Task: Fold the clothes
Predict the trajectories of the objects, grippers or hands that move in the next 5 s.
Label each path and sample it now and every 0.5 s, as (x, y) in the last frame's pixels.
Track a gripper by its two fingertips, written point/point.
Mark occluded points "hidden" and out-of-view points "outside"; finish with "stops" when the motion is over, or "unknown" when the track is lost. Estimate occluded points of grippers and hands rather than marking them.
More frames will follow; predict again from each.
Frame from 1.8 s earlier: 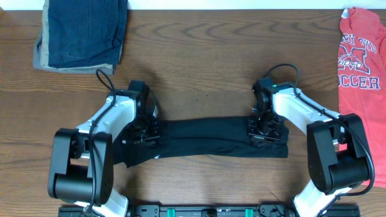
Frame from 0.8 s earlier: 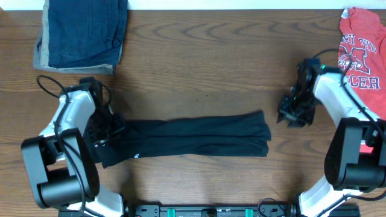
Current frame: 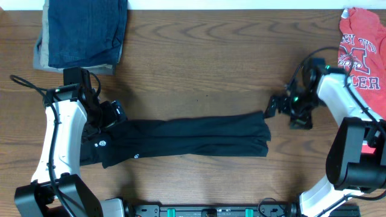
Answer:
black garment: (173, 139) (173, 139) (188, 136) (203, 134) (198, 135) (189, 137) stops
robot's right gripper: (265, 117)/(290, 127) (244, 131)/(262, 138) (260, 141)/(260, 141) (294, 118)/(294, 118) (259, 115)/(260, 115) (242, 131)/(243, 131) (227, 129)/(229, 129) (215, 132)/(228, 132) (230, 121)/(240, 122) (211, 131)/(221, 130) (205, 134)/(213, 134)

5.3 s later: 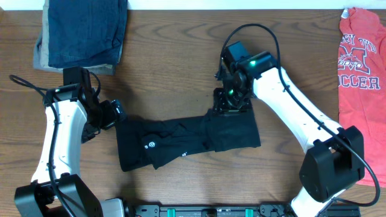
robot's left gripper: (95, 134)/(122, 119) (95, 134)/(122, 119) (95, 134)/(122, 119) (82, 137)/(106, 118) (91, 148)/(112, 128) (110, 161)/(129, 142) (120, 149)/(141, 135) (125, 141)/(141, 133) (128, 142)/(143, 134) (138, 145)/(154, 137) (138, 148)/(154, 139)
robot's right gripper: (214, 115)/(224, 115) (216, 143)/(217, 143) (229, 130)/(231, 130) (271, 98)/(300, 109) (275, 100)/(303, 109) (273, 99)/(301, 109) (271, 100)/(298, 109) (268, 101)/(295, 109) (267, 101)/(294, 109) (265, 101)/(292, 109) (257, 102)/(284, 108)

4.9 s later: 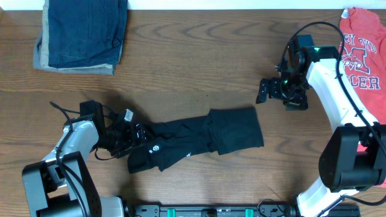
black garment: (195, 138) (196, 138) (196, 138) (196, 138) (198, 137) (198, 136) (195, 136) (177, 134) (180, 133) (192, 133) (194, 133)
robot's left gripper: (138, 148)/(154, 140) (139, 149)/(155, 138) (136, 150)/(152, 139) (139, 154)/(155, 142) (143, 156)/(158, 145) (145, 150)/(152, 145) (143, 148)/(144, 148) (117, 136)/(118, 136) (148, 127)/(149, 127) (197, 131)/(197, 131) (213, 142)/(216, 143)
robot's right gripper: (258, 102)/(286, 108) (257, 102)/(284, 108) (257, 105)/(285, 110) (257, 104)/(284, 108) (257, 103)/(284, 108) (257, 103)/(284, 108) (257, 104)/(284, 109) (254, 104)/(281, 109) (236, 117)/(261, 120) (225, 127)/(248, 129) (224, 126)/(248, 129)

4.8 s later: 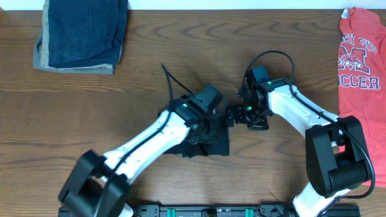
black garment: (194, 133) (194, 133) (194, 133) (194, 133) (194, 133) (195, 133) (197, 133) (198, 133) (198, 133) (201, 134) (204, 134)
robot's left gripper: (212, 137)/(212, 137) (210, 142)/(227, 145) (215, 129)/(233, 133) (162, 123)/(182, 124) (123, 121)/(142, 114) (124, 125)/(143, 119) stops
robot's right gripper: (224, 126)/(248, 129) (224, 126)/(248, 129) (238, 119)/(261, 127) (242, 120)/(262, 127) (232, 109)/(232, 109) (211, 129)/(211, 129) (234, 137)/(234, 137) (246, 116)/(246, 116) (200, 126)/(201, 126) (205, 141)/(205, 141) (200, 116)/(204, 115)

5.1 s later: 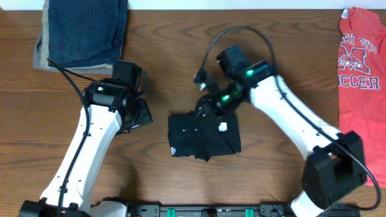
black garment: (204, 134) (204, 134) (205, 134) (205, 134) (204, 134) (204, 134) (204, 134) (205, 134) (207, 134) (204, 128) (188, 98)
robot's left gripper: (124, 125)/(144, 119) (122, 126)/(146, 118) (122, 126)/(146, 118) (122, 126)/(146, 118) (122, 127)/(146, 119) (121, 127)/(152, 119) (148, 141)/(174, 135) (165, 145)/(186, 140) (177, 141)/(188, 137) (179, 134)/(180, 134) (167, 93)/(168, 93)
robot's right gripper: (191, 121)/(195, 119) (176, 150)/(176, 150) (181, 126)/(185, 125) (174, 130)/(177, 130) (177, 125)/(184, 125) (255, 85)/(282, 94) (320, 88)/(345, 108) stops

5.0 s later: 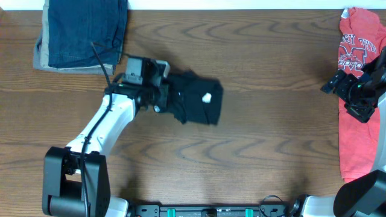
black garment: (188, 98) (172, 75) (156, 54) (140, 42) (124, 31) (110, 21) (103, 21) (95, 22) (86, 25) stops
robot's left gripper: (167, 93)/(168, 93) (143, 71)/(145, 71) (137, 51)/(139, 51) (112, 34)/(114, 34) (108, 22)/(110, 22) (88, 18)/(90, 18) (75, 21)/(78, 21) (60, 33)/(62, 32) (29, 45)/(55, 31) (39, 26)/(39, 25) (55, 46)/(57, 44)

